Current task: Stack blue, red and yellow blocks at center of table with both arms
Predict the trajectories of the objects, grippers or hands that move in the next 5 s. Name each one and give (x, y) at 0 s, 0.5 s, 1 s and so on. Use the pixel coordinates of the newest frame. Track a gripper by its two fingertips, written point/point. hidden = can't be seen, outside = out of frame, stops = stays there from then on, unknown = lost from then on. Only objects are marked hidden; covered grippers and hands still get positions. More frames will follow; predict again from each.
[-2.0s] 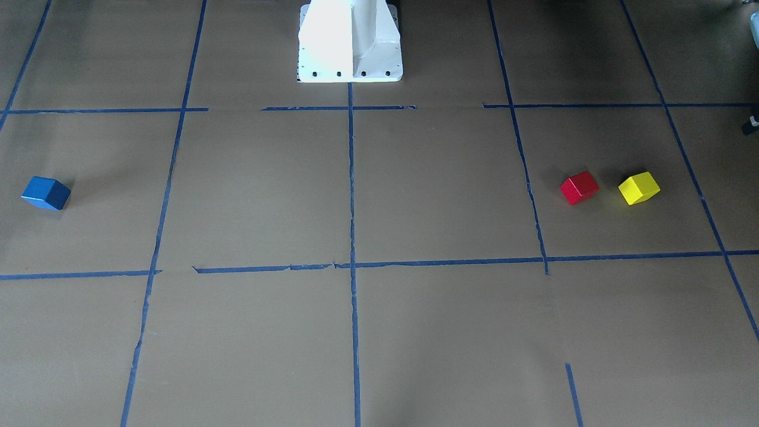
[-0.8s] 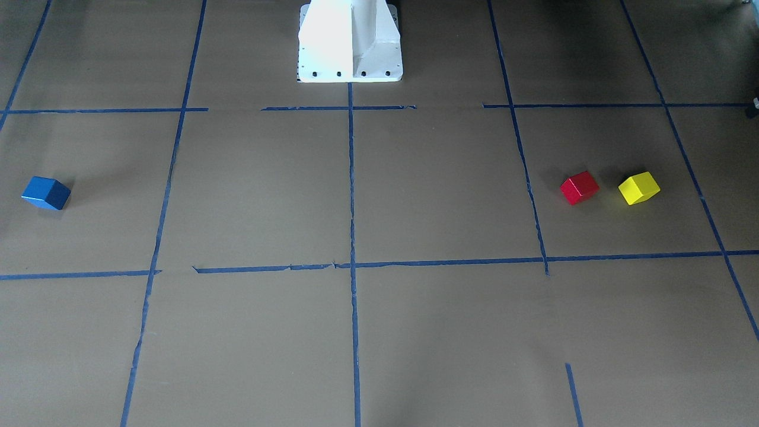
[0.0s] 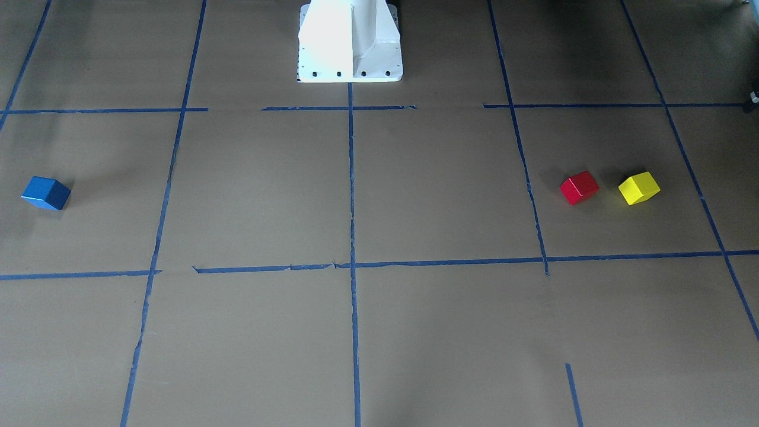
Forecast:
blue block: (46, 193) (46, 193) (46, 193) (46, 193) (46, 193) (132, 193) (261, 193) (312, 198) (348, 200) (352, 198) (354, 197)
robot's right gripper: outside (21, 170)/outside (55, 176)/(13, 176) (57, 185)/(15, 184) (59, 189)/(26, 188) (124, 186)/(99, 188) (277, 188)/(252, 189) (350, 194)/(326, 193) (355, 195)/(332, 194) (360, 192)/(337, 191) (366, 191)/(335, 192)

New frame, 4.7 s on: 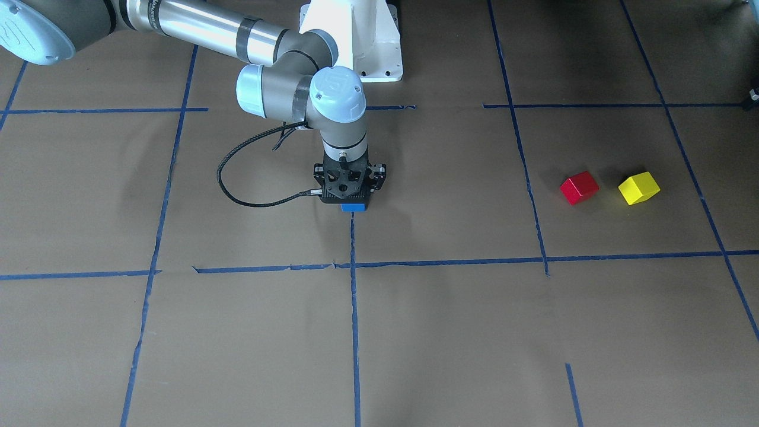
red block: (580, 187) (580, 187) (580, 187) (580, 187) (580, 187) (580, 187) (580, 187) (568, 189) (541, 192) (480, 191) (418, 189)
robot's left gripper: outside/(743, 109) outside/(742, 110) (746, 131)/(709, 124) (649, 160)/(616, 161) (603, 174)/(572, 181) (592, 176)/(561, 184) (593, 185)/(562, 194) (586, 191)/(567, 196) (546, 196)/(525, 199) (403, 181)/(378, 181) (364, 187)/(338, 187)
robot's right gripper: (361, 191)/(338, 192) (370, 188)/(331, 190) (297, 186)/(252, 189) (138, 197)/(89, 205) (106, 199)/(57, 208) (105, 200)/(56, 208) (105, 200)/(56, 208) (105, 200)/(56, 208) (100, 200)/(50, 208) (74, 200)/(24, 207) (72, 194)/(23, 201)

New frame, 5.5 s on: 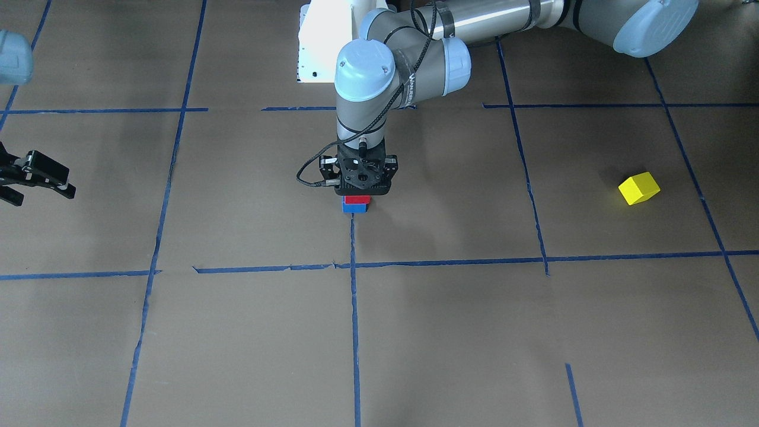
robot's left gripper: (368, 194)/(342, 195) (366, 194)/(341, 195) (365, 194)/(340, 194) (364, 192)/(339, 193) (370, 192)/(335, 192) (367, 178)/(322, 176) (444, 174)/(397, 169) (562, 181)/(516, 175) (641, 170)/(599, 171) (660, 175)/(624, 184) (663, 184)/(629, 195)

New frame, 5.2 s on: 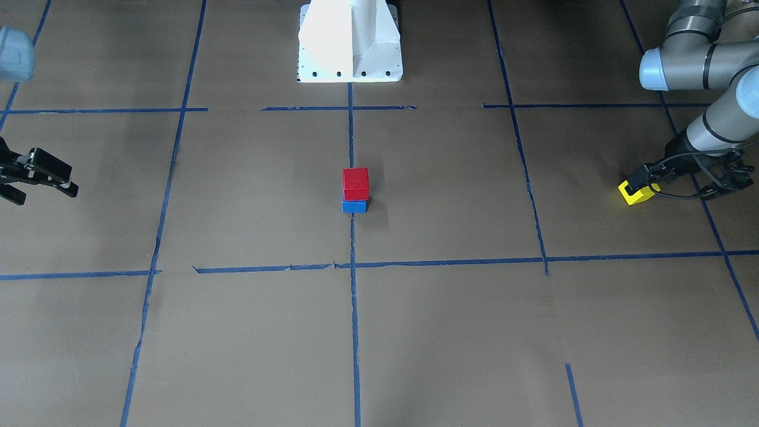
yellow block: (639, 187) (639, 187) (632, 188) (622, 188) (583, 185) (486, 173) (389, 161) (351, 166) stops
robot's left gripper: (663, 185)/(630, 196) (664, 185)/(631, 196) (664, 185)/(632, 197) (650, 191)/(631, 198) (590, 189)/(571, 194) (464, 158)/(440, 160) (387, 151)/(360, 151) (361, 176)/(334, 177) (362, 180)/(335, 182) stops

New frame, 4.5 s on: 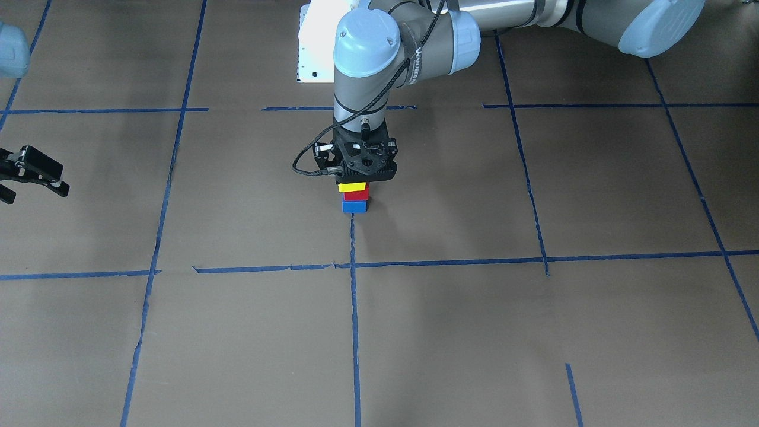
robot's left gripper: (367, 182)/(340, 185) (366, 181)/(340, 184) (368, 178)/(342, 181) (365, 174)/(339, 177) (367, 172)/(331, 175) (371, 168)/(324, 172) (430, 168)/(381, 167) (545, 174)/(496, 166) (684, 176)/(636, 162) outside/(727, 150) outside/(740, 145)
robot's right gripper: (65, 191)/(16, 198) (66, 191)/(16, 198) (66, 192)/(16, 198) (65, 192)/(16, 198) (65, 192)/(16, 198) (65, 191)/(16, 198) (55, 191)/(5, 198) outside outside outside outside

